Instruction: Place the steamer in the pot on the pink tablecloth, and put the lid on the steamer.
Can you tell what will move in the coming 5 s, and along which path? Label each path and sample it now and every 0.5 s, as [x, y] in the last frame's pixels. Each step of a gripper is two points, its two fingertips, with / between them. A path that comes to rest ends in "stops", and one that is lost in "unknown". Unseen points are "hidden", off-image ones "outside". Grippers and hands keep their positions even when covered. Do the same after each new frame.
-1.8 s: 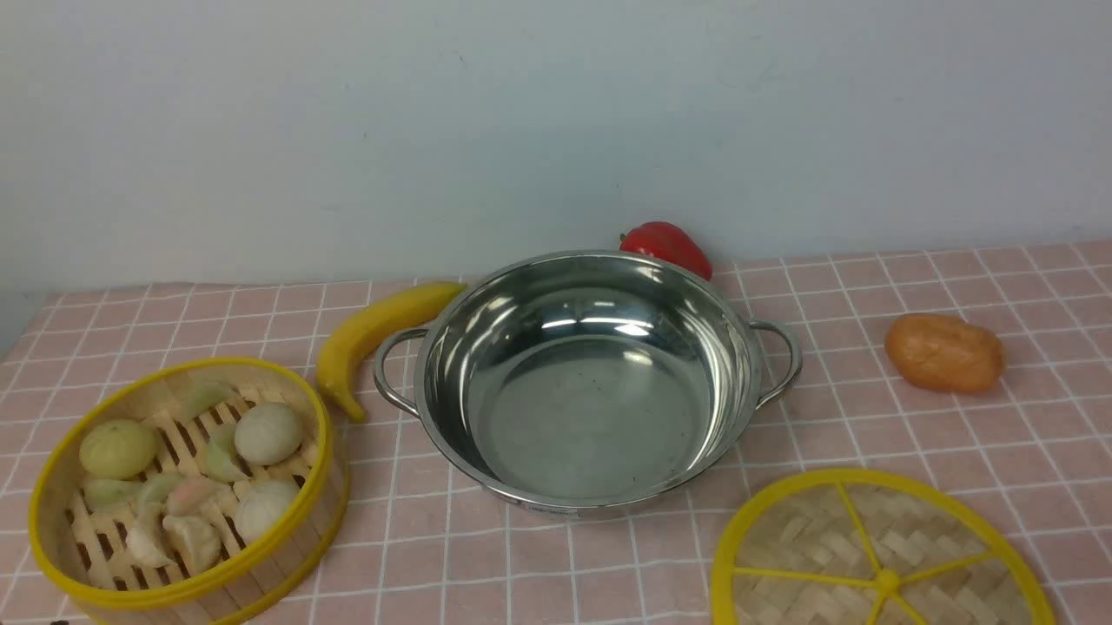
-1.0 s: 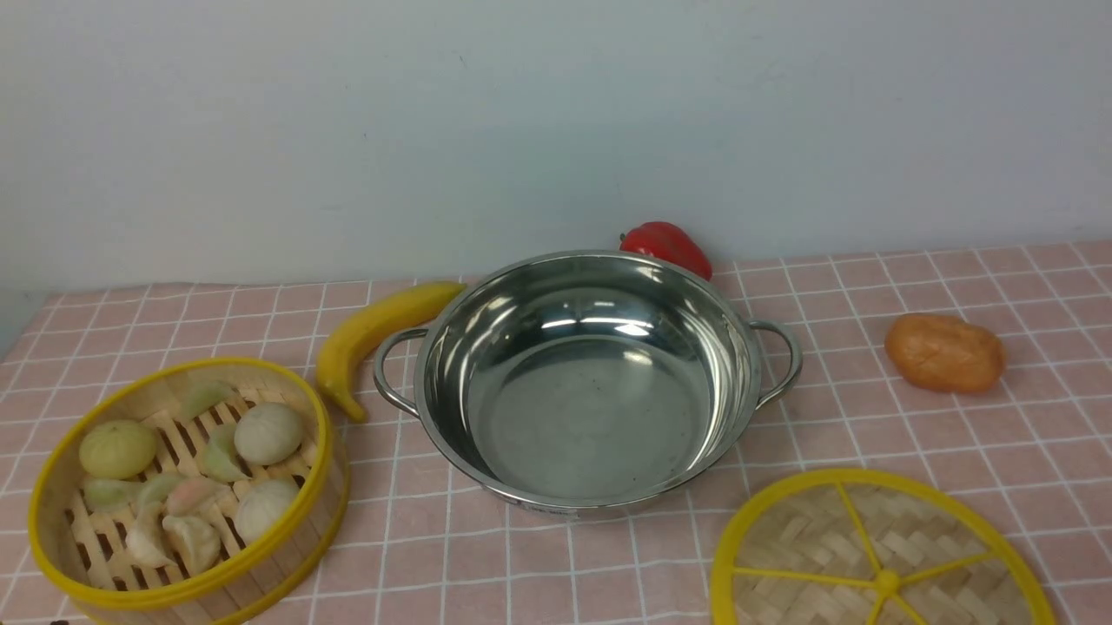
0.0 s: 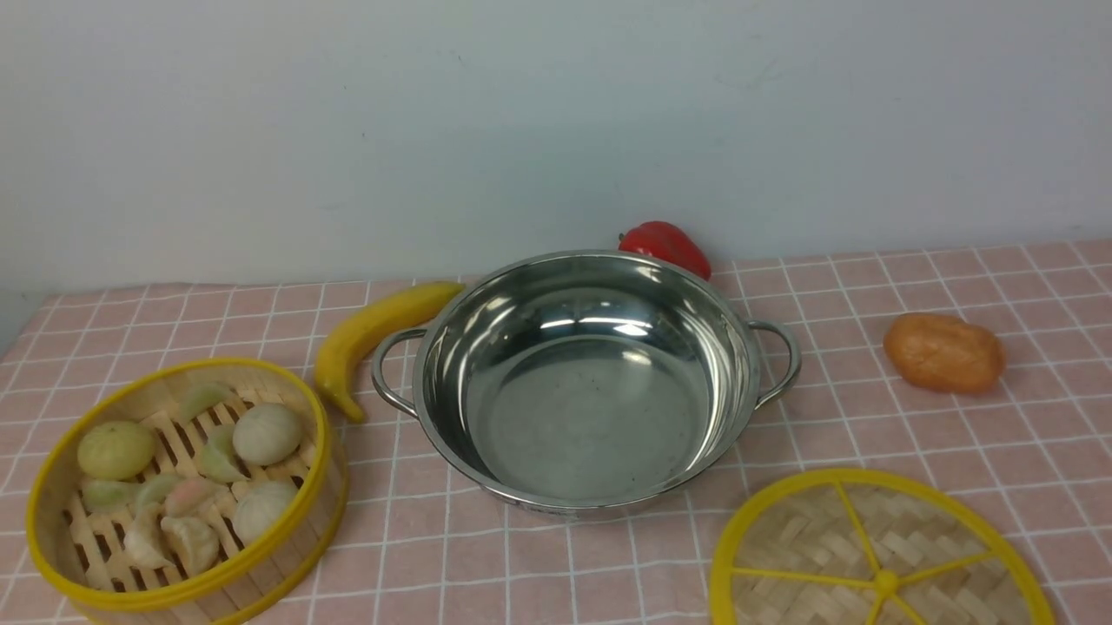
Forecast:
bamboo steamer basket with dumplings: [188, 493] [188, 493] [188, 493] [188, 493] [188, 493] [188, 493] [273, 413] [379, 314] [585, 334] [583, 357] [582, 380]
robot's left gripper: outside outside outside/[37, 480] outside outside/[10, 493] [27, 554]/[58, 538] outside/[8, 520] [203, 307]/[211, 306] [456, 299]/[463, 299] [463, 345]/[470, 345] [464, 360]/[476, 361]
robot's right gripper: outside outside outside [985, 506]/[1027, 499] [979, 506]/[1021, 495] [964, 513]/[1005, 504] [969, 537]/[1010, 528] [968, 539]/[1008, 530] [970, 560]/[1012, 552] stops

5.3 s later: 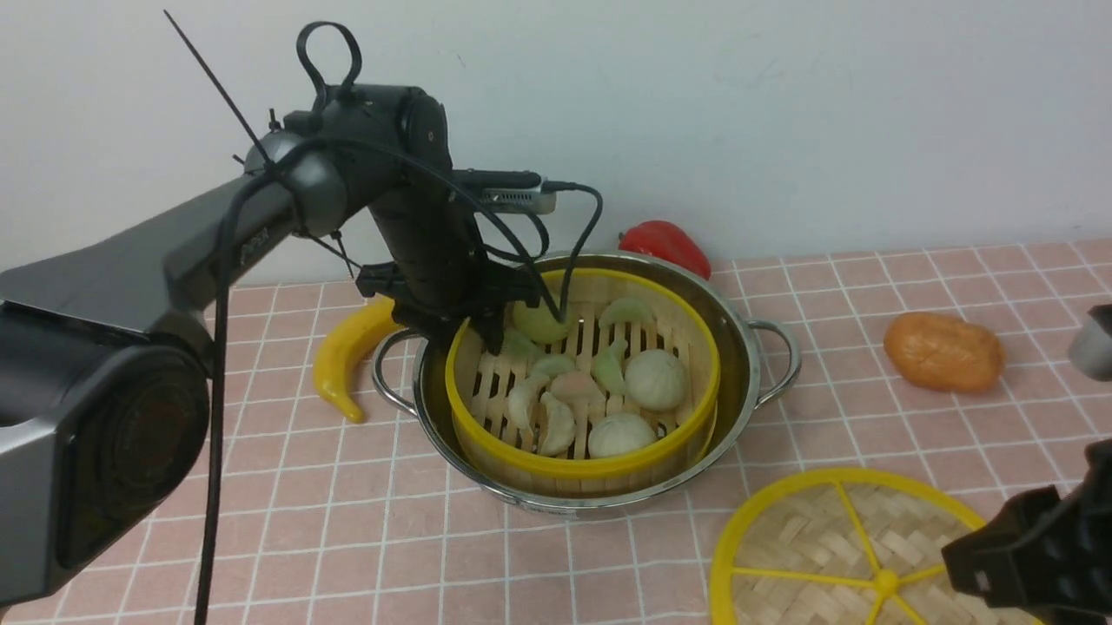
woven lid with yellow rim: [884, 587] [884, 587] [884, 587] [884, 587] [884, 587] [913, 565] [847, 430] [638, 321] [602, 343] [585, 352] [588, 365]
robot's left gripper: [454, 345]/[498, 348] [376, 6]/[432, 7] outside outside [38, 569]/[38, 569] [34, 563]/[34, 563] [33, 562]/[34, 563] [33, 563]/[33, 563] [33, 562]/[34, 563] [34, 565]/[35, 565] [46, 586]/[46, 586]
robot's right gripper: [964, 563]/[1004, 555] [943, 489]/[983, 481] [774, 527]/[810, 511] [912, 517]/[953, 503] [879, 577]/[915, 563] [891, 578]/[913, 569] [883, 369]/[908, 358] [624, 277]/[643, 271] [610, 308]/[629, 301] [580, 305]/[597, 298] [579, 322]/[596, 315]

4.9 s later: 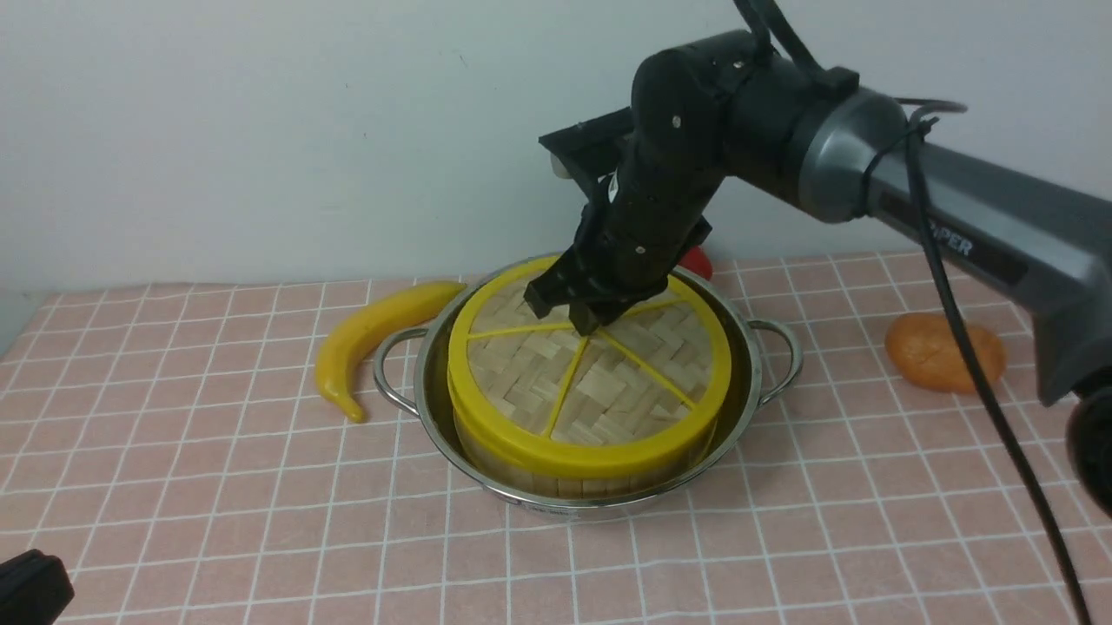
woven lid with yellow rim: [589, 365] [586, 365] [584, 362] [582, 359] [580, 356] [583, 354] [585, 351] [583, 345] [582, 339] [581, 345] [580, 356]
robot's right gripper: [580, 321]/[598, 314] [576, 319]/[593, 311] [576, 320]/[593, 311] [574, 315]/[590, 307] [571, 310]/[587, 302] [579, 300]/[596, 292] [578, 311]/[595, 302] [577, 308]/[594, 299] [573, 295]/[590, 287] [571, 303]/[588, 295] [569, 311]/[585, 303]

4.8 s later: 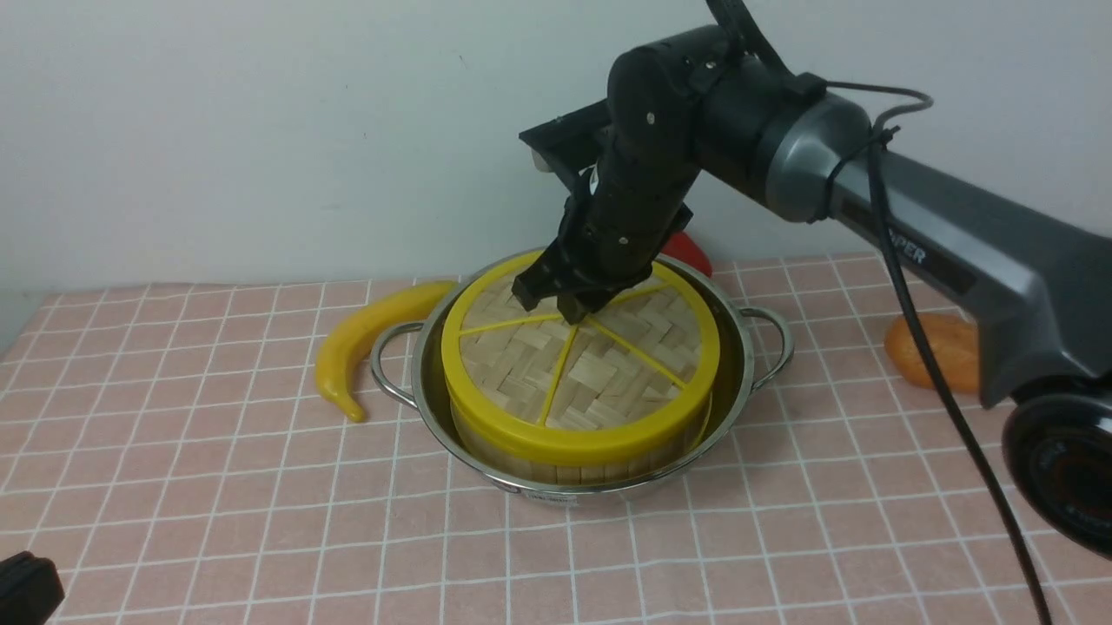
robot's left gripper: [31, 581]/[36, 583] [29, 580]/[37, 584] [29, 582]/[40, 586] [25, 580]/[44, 588] [24, 580]/[45, 589] [22, 579]/[47, 589] [18, 577]/[50, 591] [16, 576]/[52, 592] outside/[25, 589] [25, 606]/[70, 610] [21, 605]/[74, 611]
robot's right gripper: [570, 311]/[586, 303] [552, 255]/[596, 236] outside [973, 221]/[974, 220] [1008, 360]/[1014, 356] outside outside outside outside stops

